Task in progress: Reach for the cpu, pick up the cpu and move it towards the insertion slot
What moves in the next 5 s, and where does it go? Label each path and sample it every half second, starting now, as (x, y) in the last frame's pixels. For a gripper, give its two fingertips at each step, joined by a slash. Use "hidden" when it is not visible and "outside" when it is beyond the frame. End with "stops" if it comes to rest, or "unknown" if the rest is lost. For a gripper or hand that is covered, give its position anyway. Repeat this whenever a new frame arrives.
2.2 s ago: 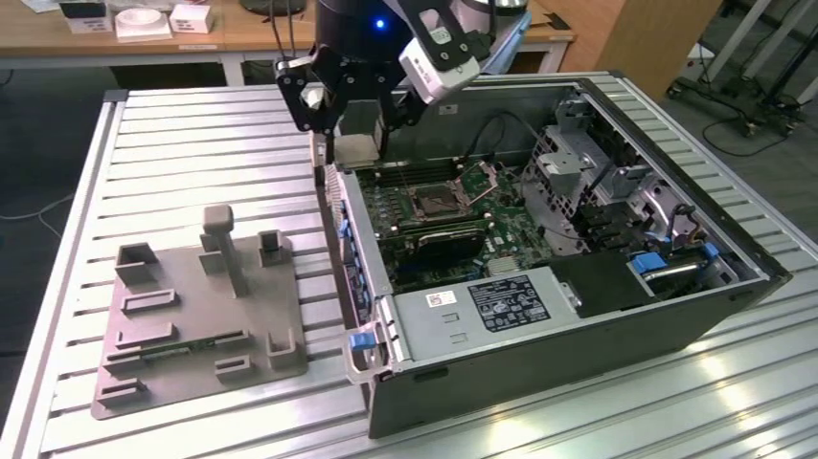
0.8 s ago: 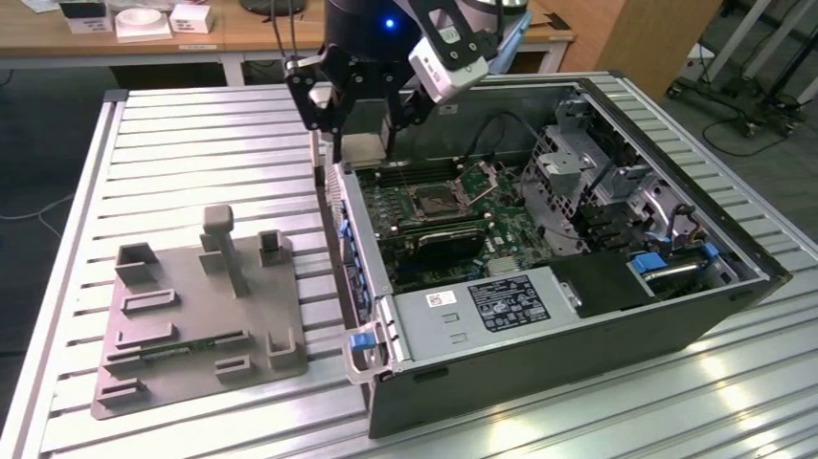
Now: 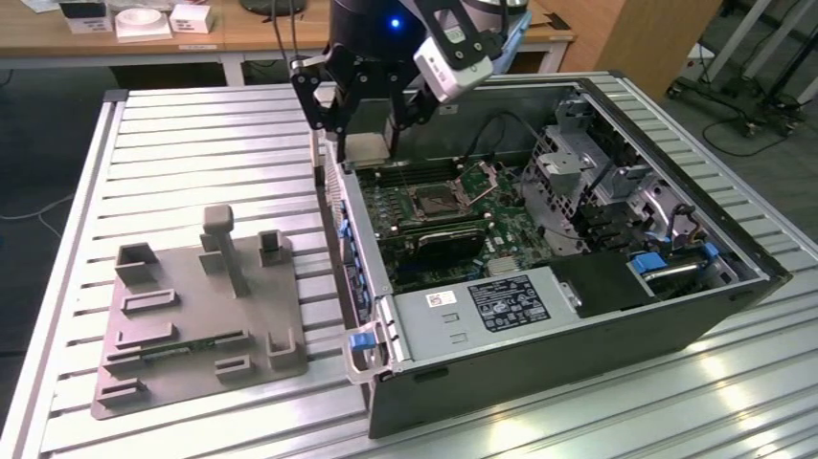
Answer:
square silver CPU: (367, 148) (369, 148) (371, 147) (374, 147) (377, 147) (379, 146) (381, 145) (384, 145) stops
gripper: (417, 206)/(377, 211) (419, 206)/(379, 211) (421, 205)/(381, 210) (423, 205)/(383, 210) (425, 205)/(385, 209) (427, 204)/(388, 209) (429, 204)/(390, 208) (431, 203)/(392, 208) (433, 203)/(394, 208) stops

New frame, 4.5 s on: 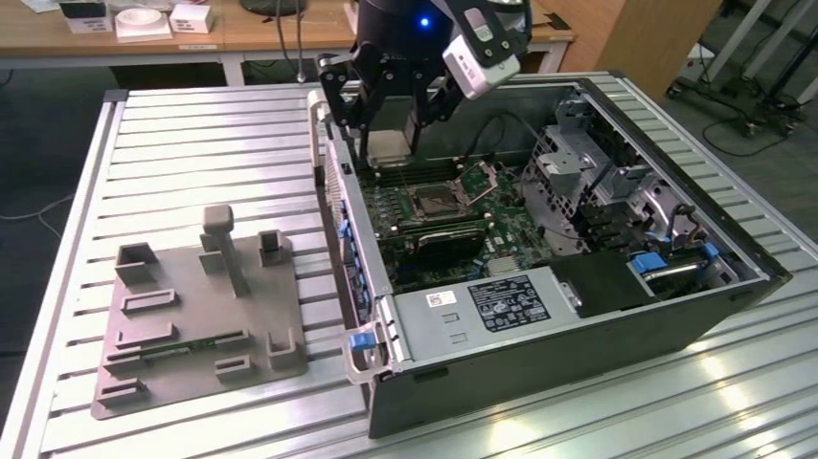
square silver CPU: (387, 144) (390, 144) (392, 144) (394, 143) (396, 143) (407, 142) (415, 142) (416, 141) (418, 140) (418, 140) (429, 140)
gripper: (435, 202)/(396, 207) (437, 202)/(398, 207) (440, 201)/(401, 206) (443, 201)/(405, 206) (444, 201)/(405, 205) (455, 199)/(417, 204) (460, 198)/(422, 203) (462, 198)/(424, 203) stops

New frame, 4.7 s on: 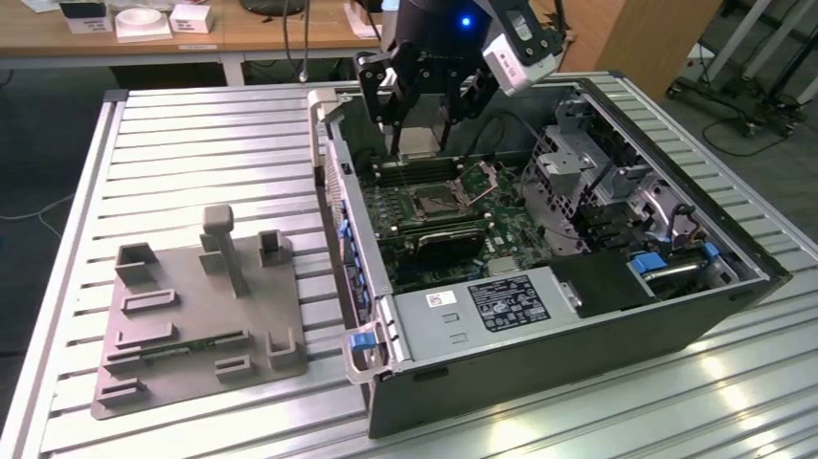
square silver CPU: (418, 140) (436, 139) (454, 138) (471, 137) (476, 136) (476, 136) (469, 128) (467, 122) (473, 118) (478, 115) (476, 111)
gripper: (462, 198)/(424, 203) (475, 196)/(438, 201) (492, 194)/(456, 198) (509, 192)/(473, 196) (513, 191)/(478, 196) (513, 191)/(478, 195) (507, 182)/(473, 186) (501, 174)/(468, 177) (503, 169)/(470, 172) (514, 165)/(482, 169) (515, 162)/(484, 165)

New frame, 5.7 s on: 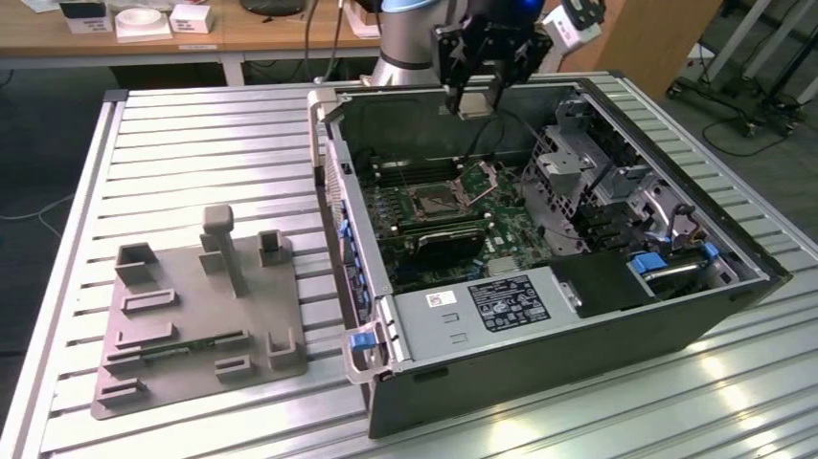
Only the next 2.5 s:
square silver CPU: (474, 105) (467, 97) (460, 92) (455, 92) (452, 90) (449, 88)
gripper: (509, 153)/(477, 156) (502, 144)/(471, 147) (498, 139)/(467, 142) (490, 139)/(460, 142) (485, 137)/(455, 139) (484, 137)/(454, 138)

